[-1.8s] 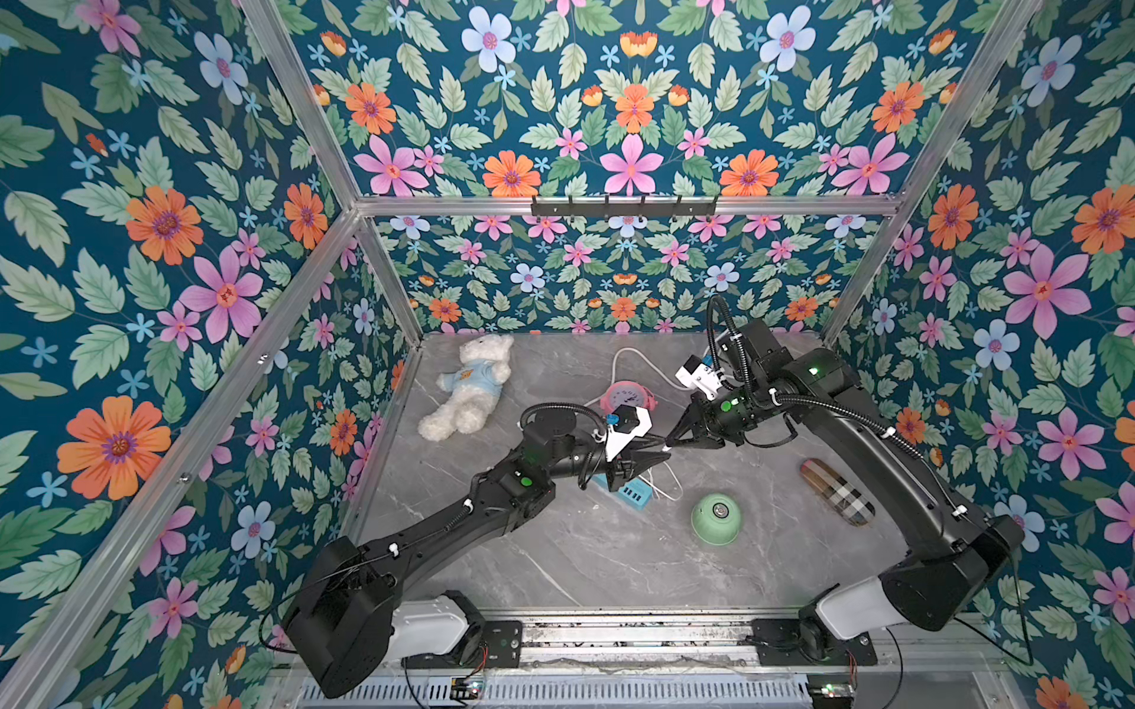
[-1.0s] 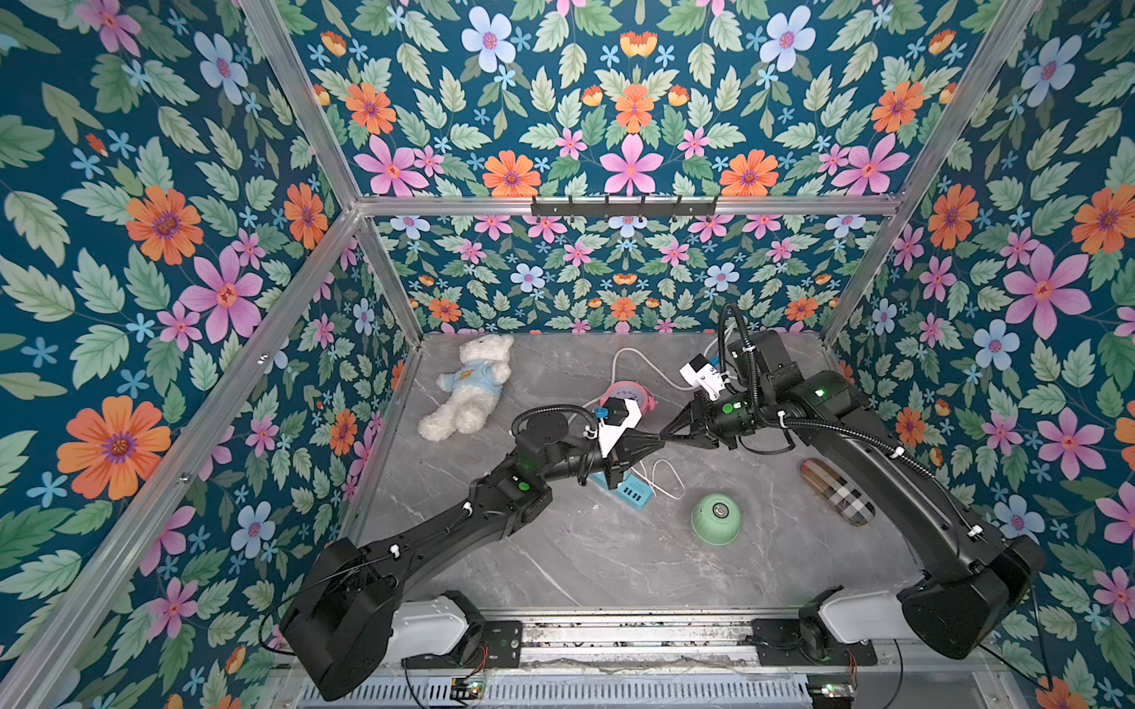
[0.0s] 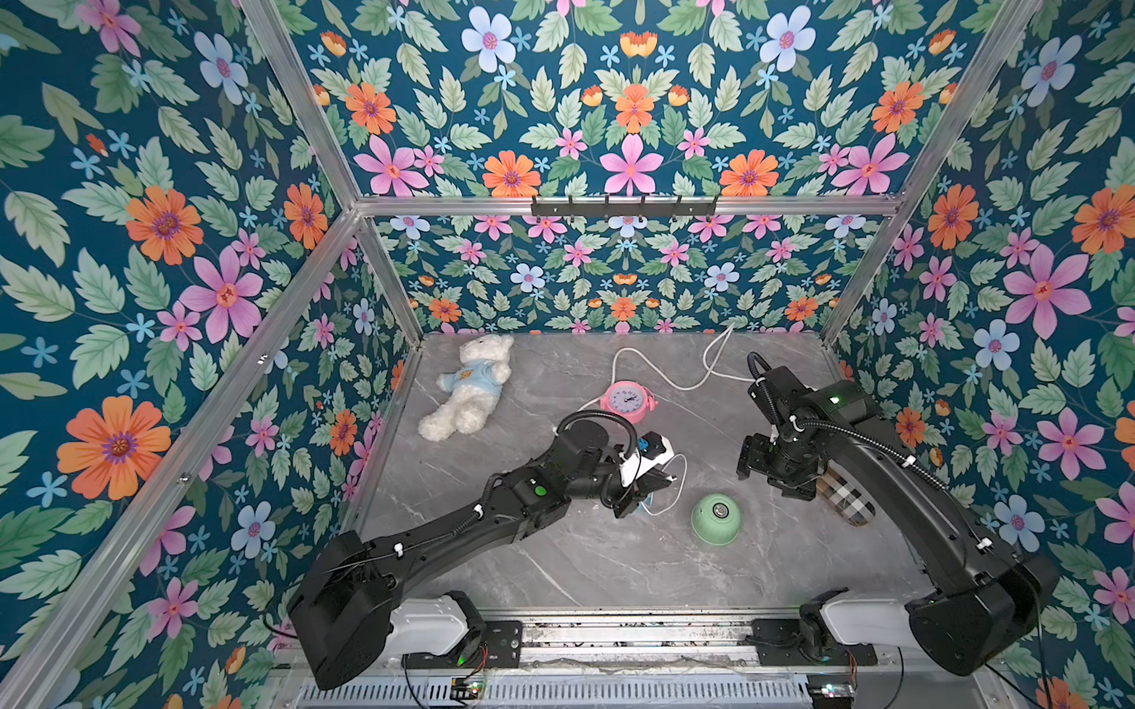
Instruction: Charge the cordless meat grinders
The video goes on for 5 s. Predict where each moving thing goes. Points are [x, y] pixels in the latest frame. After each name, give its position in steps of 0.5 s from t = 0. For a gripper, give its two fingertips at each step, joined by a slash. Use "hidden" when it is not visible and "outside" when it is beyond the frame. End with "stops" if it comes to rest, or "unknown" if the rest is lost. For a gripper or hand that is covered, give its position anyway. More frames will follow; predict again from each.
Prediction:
robot's left gripper: [669, 479]/[670, 482] [680, 488]/[680, 490] [681, 497]/[682, 499] [679, 497]/[680, 500] [693, 505]/[693, 508] [692, 512]/[692, 515] stops
robot's right gripper: [742, 477]/[782, 493] [722, 493]/[757, 511] [727, 497]/[756, 516] [724, 499]/[750, 519] [721, 497]/[747, 518] [714, 498]/[740, 518] [715, 503]/[744, 523] [711, 506]/[741, 525] stops

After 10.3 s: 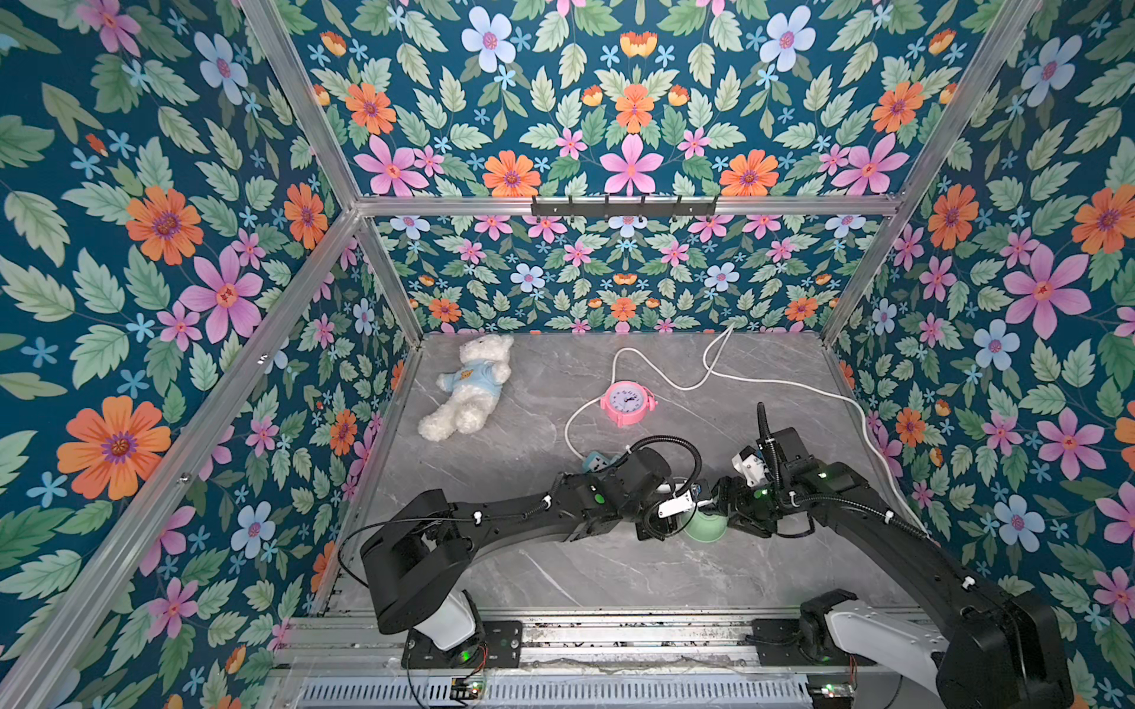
robot's left gripper: [682, 511]/[682, 514] [682, 512]/[682, 515] [681, 512]/[682, 515] [682, 512]/[682, 515] [682, 512]/[682, 515] [680, 512]/[681, 515] [680, 513]/[681, 515] [678, 512]/[679, 515] [669, 506]/[670, 509] [663, 484]/[663, 487] [667, 503]/[667, 505]
robot's right gripper: [701, 512]/[728, 527] [701, 512]/[728, 527] [700, 512]/[726, 527] [699, 513]/[726, 528] [698, 513]/[725, 527] [696, 513]/[723, 527] [696, 513]/[723, 527] [698, 514]/[727, 529] [706, 498]/[738, 511] [701, 495]/[713, 473] [676, 508]/[674, 489]

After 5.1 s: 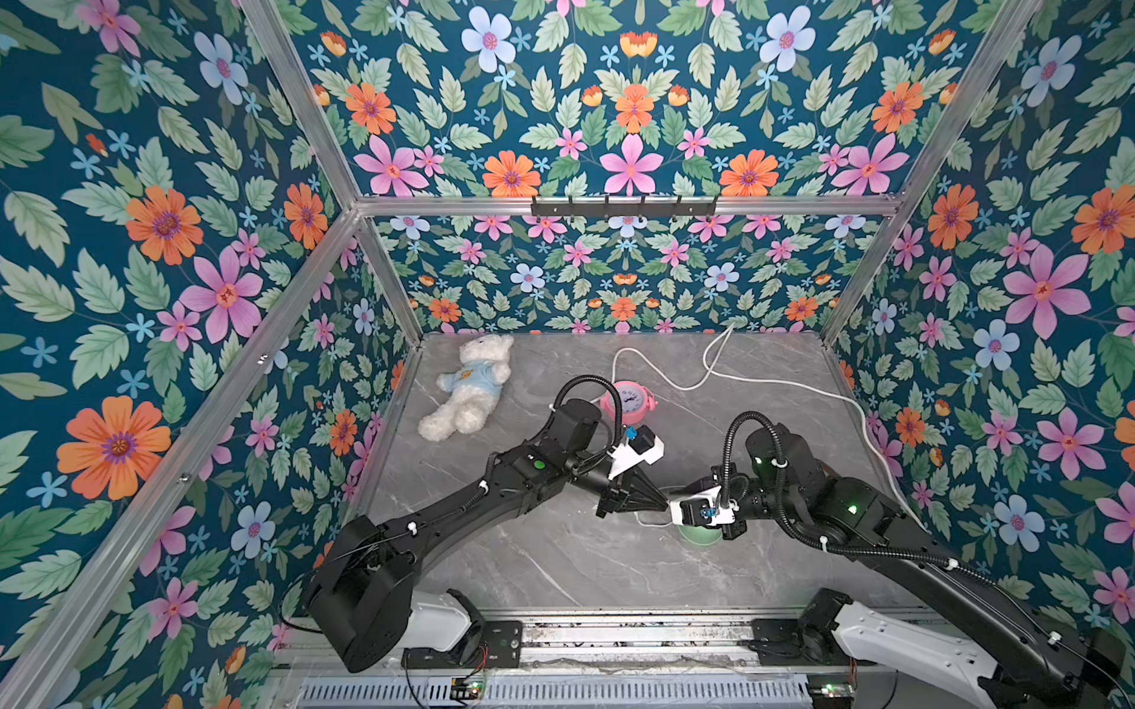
robot's right gripper: [674, 510]/[671, 493] [669, 507]/[667, 498] [669, 507]/[669, 505] [678, 490]/[678, 488] [667, 503]/[668, 502] [665, 504]/[665, 504] [664, 503]/[665, 503] [707, 496]/[731, 499] [710, 506]/[739, 514] [698, 506]/[725, 515] [696, 508]/[723, 518]

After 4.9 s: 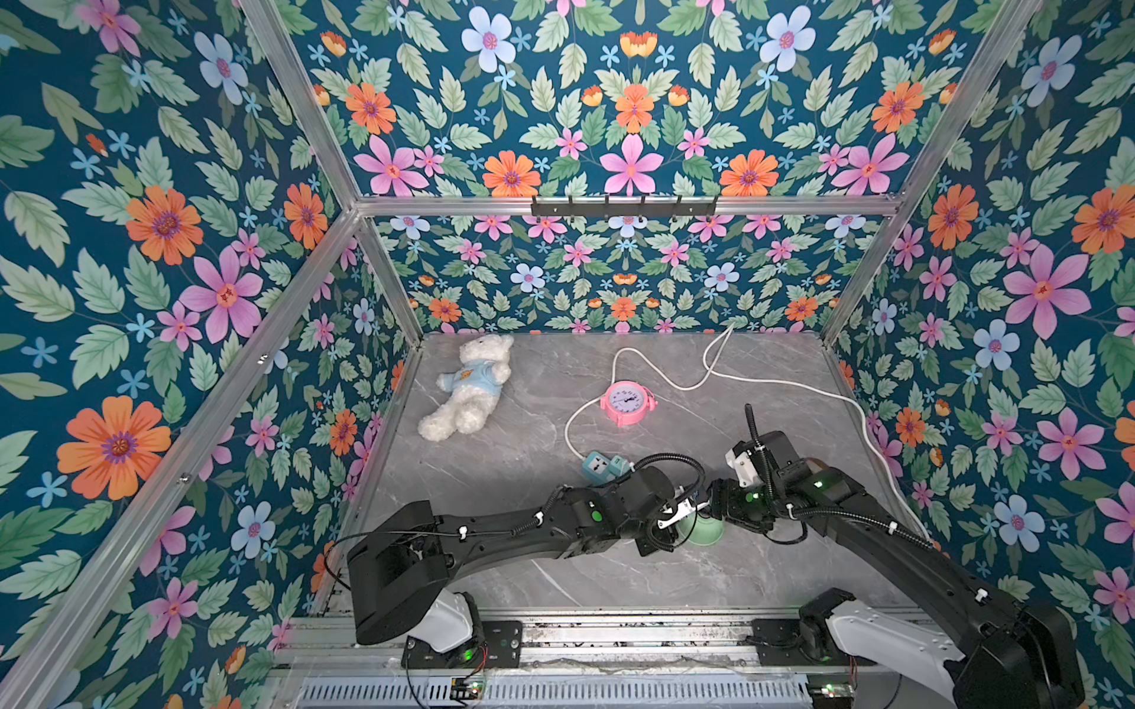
robot's left gripper: [675, 518]/[676, 522] [675, 518]/[677, 522] [676, 519]/[678, 523] [677, 521]/[678, 524] [677, 518]/[679, 522] [679, 518]/[680, 522] [679, 519]/[680, 523] [683, 513]/[687, 526] [642, 463]/[660, 488] [454, 437]/[495, 429] [441, 443]/[484, 435]
robot's right gripper: [697, 509]/[724, 518] [695, 509]/[722, 519] [695, 509]/[722, 519] [695, 510]/[721, 520] [694, 509]/[720, 519] [693, 510]/[719, 518] [693, 510]/[718, 518] [695, 512]/[723, 521] [722, 475]/[750, 486] [771, 465]/[804, 475] [762, 439]/[793, 443]

